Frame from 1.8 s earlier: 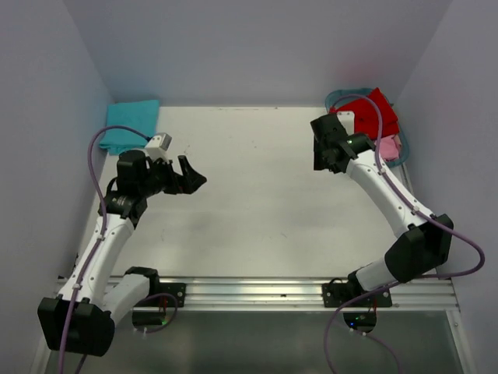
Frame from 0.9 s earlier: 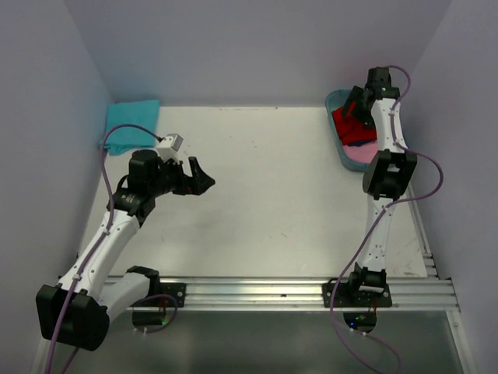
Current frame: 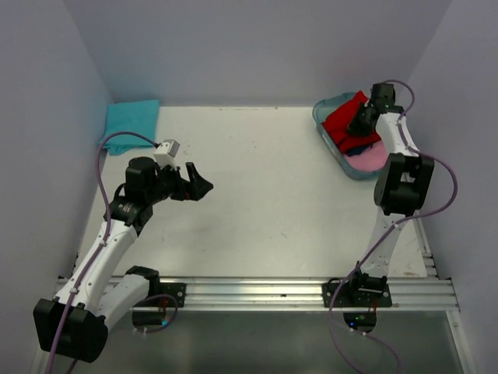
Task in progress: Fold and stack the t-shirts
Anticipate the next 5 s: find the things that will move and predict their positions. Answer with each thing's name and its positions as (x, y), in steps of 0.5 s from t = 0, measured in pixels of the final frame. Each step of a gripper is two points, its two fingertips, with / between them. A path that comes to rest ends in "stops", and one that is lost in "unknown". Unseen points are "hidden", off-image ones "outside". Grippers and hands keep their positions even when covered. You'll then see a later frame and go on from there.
red t-shirt: (355, 125) (336, 141) (250, 186) (194, 214) (192, 217) (194, 219) (256, 174) (248, 196) (242, 216) (245, 221) (246, 221)
robot's left gripper: (191, 183)/(212, 185) (191, 183)/(212, 185) (188, 181)/(210, 183) (188, 186)/(212, 187) (201, 205)/(218, 206) (210, 203)/(210, 203) (234, 164)/(235, 164) (237, 177)/(255, 180) (234, 210)/(253, 216) (252, 205)/(272, 213) (257, 213)/(267, 218)
robot's right gripper: (347, 132)/(347, 132) (352, 108)/(352, 108) (245, 182)/(256, 175) (269, 177)/(294, 172) (279, 169)/(305, 164) (296, 177)/(305, 176) (279, 183)/(287, 183) (283, 181)/(292, 180) (302, 178)/(312, 178) (313, 172)/(324, 173) (317, 172)/(325, 173)

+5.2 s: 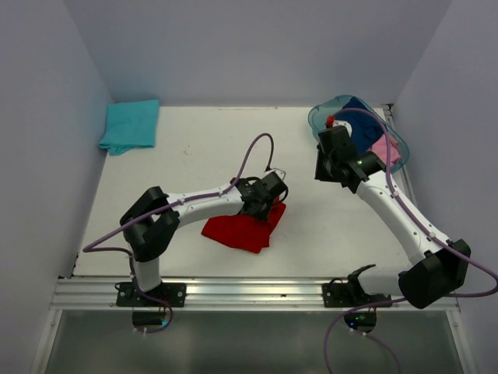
red t-shirt: (246, 221) (251, 218) (253, 208) (249, 174) (245, 177) (236, 176) (239, 184) (246, 193) (265, 210) stops
robot's left gripper: (261, 214)/(261, 214) (257, 180)/(257, 180) (244, 163)/(244, 163) (253, 116)/(253, 116) (251, 111)/(251, 111) (232, 109)/(232, 109) (199, 139)/(199, 139) (168, 172)/(173, 171) (206, 192)/(234, 196) (265, 210)/(284, 233) (270, 221)/(288, 242)
robot's right gripper: (319, 173)/(325, 173) (309, 183)/(310, 183) (279, 198)/(280, 198) (276, 200)/(280, 200) (261, 200)/(274, 200) (256, 205)/(261, 204) (272, 200)/(272, 200) (306, 156)/(306, 156) (315, 163)/(315, 163) (301, 172)/(301, 172) (298, 167)/(298, 167)

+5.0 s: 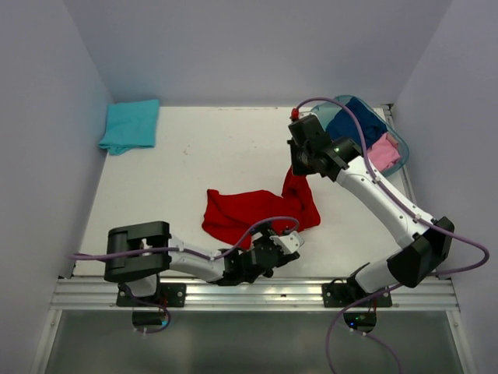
red t-shirt: (264, 210) (264, 210) (264, 210) (264, 210) (264, 210) (264, 210) (262, 210) (237, 214) (212, 213) stops
robot's left gripper: (270, 221)/(288, 242) (276, 225)/(297, 242) (287, 225)/(307, 243) (288, 218)/(306, 233) (295, 224)/(295, 224) (266, 201)/(266, 201) (201, 184)/(201, 184) (176, 170)/(176, 170) (175, 158)/(175, 158) (173, 159)/(173, 159) (172, 161)/(172, 161)
robot's right gripper: (298, 167)/(298, 167) (300, 166)/(300, 166) (300, 166)/(300, 166) (303, 165)/(303, 165) (303, 165)/(303, 165) (310, 166)/(310, 166) (305, 172)/(305, 172) (291, 189)/(291, 189) (275, 199)/(294, 198) (280, 191)/(293, 191) (270, 178)/(274, 180)

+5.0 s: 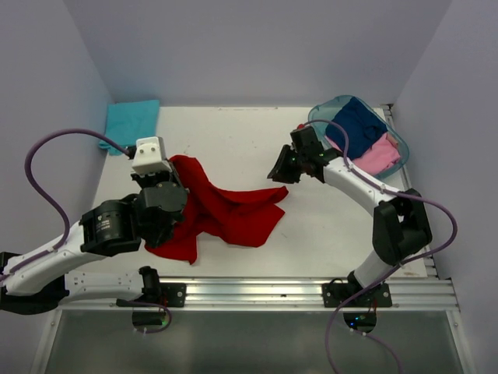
red t-shirt: (212, 213) (211, 214) (211, 214) (211, 214) (211, 214) (211, 214) (211, 214) (212, 212) (222, 194) (232, 177) (271, 182)
robot's left gripper: (172, 161)/(172, 161) (167, 164)/(167, 164) (167, 165)/(167, 165) (168, 165)/(168, 165) (168, 165)/(168, 165) (168, 165)/(168, 165) (168, 165)/(168, 165) (165, 164)/(165, 164) (144, 143)/(144, 143) (136, 103)/(136, 103) (216, 95)/(216, 95)
robot's right gripper: (269, 177)/(273, 179) (269, 189)/(271, 190) (277, 199)/(282, 202) (279, 191)/(285, 194) (283, 184)/(290, 185) (285, 189)/(292, 190) (284, 192)/(288, 192) (292, 191)/(292, 191) (316, 137)/(316, 137) (378, 120)/(378, 120) (354, 113)/(354, 113)

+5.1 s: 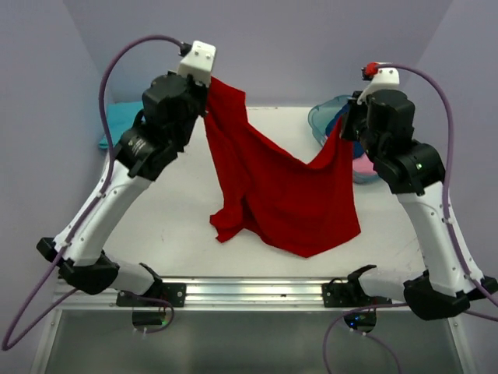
red t-shirt: (282, 184) (230, 162) (213, 174) (236, 220) (238, 224) (242, 207) (250, 193) (252, 187) stops
translucent teal basket: (359, 139) (359, 139) (359, 139) (359, 139) (360, 138) (366, 136) (380, 132) (385, 130) stops
navy t-shirt: (356, 128) (356, 128) (356, 128) (356, 128) (357, 127) (364, 125) (381, 122) (387, 121) stops
pink t-shirt: (367, 151) (367, 151) (367, 151) (367, 151) (368, 151) (372, 149) (382, 145) stops
robot's left gripper: (199, 82)/(199, 82) (126, 87)/(126, 87) (42, 137)/(42, 137) (147, 118)/(147, 118) (164, 147)/(164, 147) (168, 139)/(169, 139) (179, 128)/(179, 128) (185, 121)/(185, 121) (185, 107)/(198, 107) (171, 92)/(190, 90) (179, 155)/(179, 155)
robot's right gripper: (346, 114)/(346, 114) (343, 107)/(343, 107) (426, 132)/(426, 132) (318, 134)/(318, 134) (306, 153)/(306, 153) (317, 143)/(317, 143) (341, 138)/(341, 138) (335, 136)/(335, 136) (322, 126)/(326, 128) (306, 110)/(325, 117) (287, 160)/(287, 160)

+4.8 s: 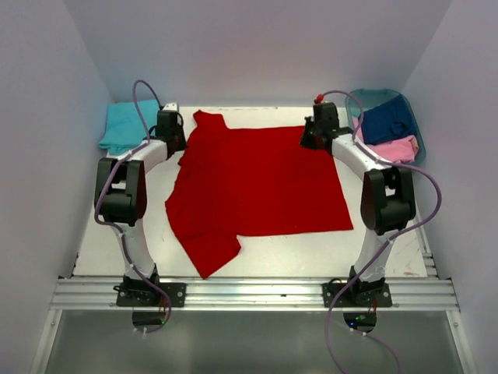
red t-shirt: (251, 185) (251, 185) (254, 186) (265, 189) stops
robot's left gripper: (181, 144)/(181, 144) (177, 158)/(177, 158) (176, 160)/(176, 160) (193, 158)/(193, 158) (201, 163)/(201, 163) (174, 159)/(174, 159) (176, 153)/(176, 153) (190, 174)/(190, 174) (195, 180)/(195, 180) (169, 177)/(169, 177) (192, 154)/(192, 154)
robot's right gripper: (300, 143)/(300, 143) (287, 173)/(287, 173) (300, 182)/(300, 182) (310, 186)/(310, 186) stops

